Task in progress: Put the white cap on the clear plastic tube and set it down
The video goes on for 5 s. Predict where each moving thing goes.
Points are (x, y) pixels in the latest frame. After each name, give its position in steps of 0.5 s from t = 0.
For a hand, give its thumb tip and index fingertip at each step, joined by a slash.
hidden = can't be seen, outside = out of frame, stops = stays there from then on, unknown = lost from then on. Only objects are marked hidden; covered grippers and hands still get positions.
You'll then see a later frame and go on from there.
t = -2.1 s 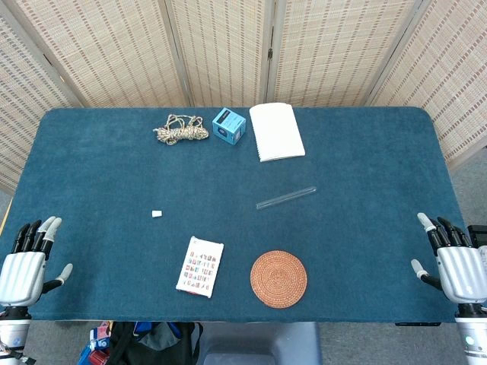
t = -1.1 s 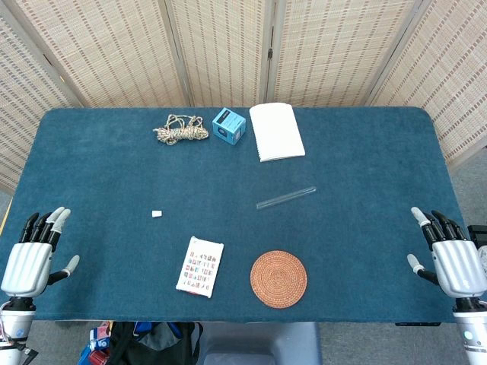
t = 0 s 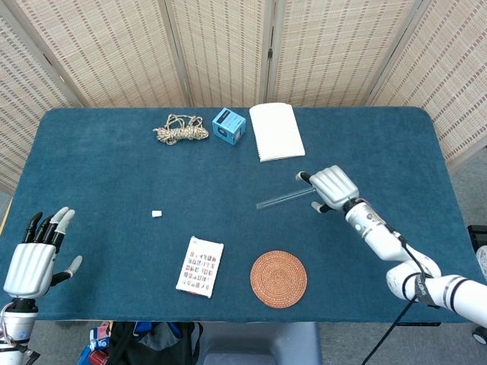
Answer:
clear plastic tube: (286, 198) (286, 198) (286, 198) (286, 198) (286, 197) (287, 197) (290, 193) (307, 187) (337, 188) (348, 197) (352, 202)
left robot hand: (81, 257)/(74, 211) (79, 258)/(72, 213) (77, 260)/(70, 214) (75, 261)/(67, 216) (75, 262)/(67, 216) (75, 262)/(66, 217) (80, 255)/(72, 209) (98, 241)/(91, 206) (129, 231)/(125, 217) (145, 227)/(153, 213) (144, 227)/(150, 214)
right robot hand: (313, 204)/(297, 178) (294, 204)/(285, 189) (285, 204)/(277, 192) (281, 202)/(275, 192) (281, 202)/(275, 193) (281, 202)/(278, 195) (283, 198)/(280, 191) (298, 192)/(295, 184) (327, 194)/(325, 185) (338, 203)/(336, 194) (341, 208)/(339, 198)

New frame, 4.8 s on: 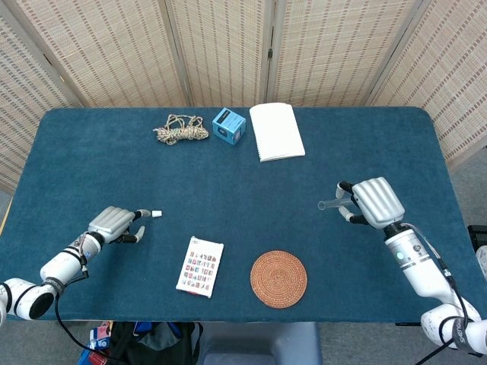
clear plastic tube: (351, 202) (353, 204) (357, 203) (359, 204) (361, 204) (364, 205) stops
left robot hand: (143, 227)/(150, 214) (146, 227)/(151, 214) (154, 221)/(157, 214) (157, 220)/(165, 208) (153, 213)/(149, 203) (154, 210)/(154, 197) (158, 212)/(164, 197) (163, 215)/(166, 203) stops
right robot hand: (340, 207)/(339, 198) (342, 209)/(340, 200) (345, 209)/(344, 200) (348, 210)/(346, 201) (349, 210)/(348, 201) (351, 210)/(351, 201) stops

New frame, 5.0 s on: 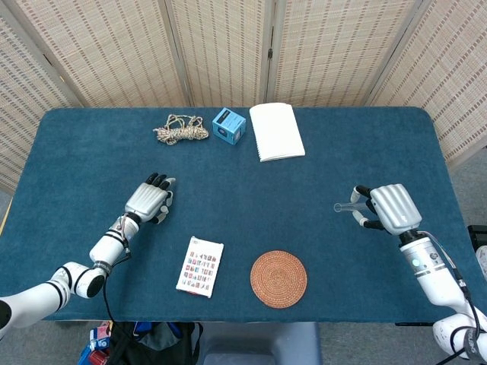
white cap: (164, 209) (164, 209) (164, 209) (165, 206) (170, 203) (184, 199) (199, 198) (207, 198) (211, 200) (214, 202) (215, 204)
clear plastic tube: (367, 206) (366, 206) (365, 206) (364, 207) (352, 205) (314, 205) (276, 204) (256, 202) (248, 200) stops
left robot hand: (165, 213)/(168, 205) (166, 212)/(167, 206) (166, 212)/(167, 206) (166, 209)/(167, 203) (171, 206)/(172, 199) (184, 203)/(185, 196) (198, 201)/(199, 194) (206, 202)/(207, 194) (210, 205)/(212, 196) (212, 207)/(215, 199) (214, 208)/(216, 200)
right robot hand: (354, 211)/(353, 202) (353, 211)/(352, 202) (352, 211)/(352, 202) (351, 211)/(350, 202) (339, 210)/(338, 201) (302, 211)/(300, 202) (265, 210)/(262, 201) (245, 207)/(242, 199) (237, 206)/(234, 197) (234, 206)/(231, 197) (232, 207)/(230, 198)

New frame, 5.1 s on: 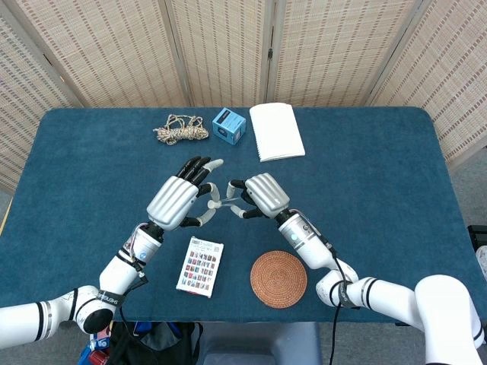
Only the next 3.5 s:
white cap: (215, 204) (215, 205) (212, 205) (219, 201) (222, 198) (217, 208) (216, 217) (216, 217)
left robot hand: (214, 208)/(216, 200) (217, 211)/(219, 202) (216, 211)/(221, 201) (204, 214)/(214, 169) (183, 213)/(191, 170) (177, 216)/(184, 173) (169, 217)/(175, 174) (159, 215)/(164, 172)
right robot hand: (232, 207)/(230, 198) (230, 206)/(228, 198) (231, 207)/(228, 198) (240, 204)/(237, 195) (246, 200)/(244, 192) (243, 207)/(237, 196) (243, 209)/(234, 188) (247, 205)/(236, 179)

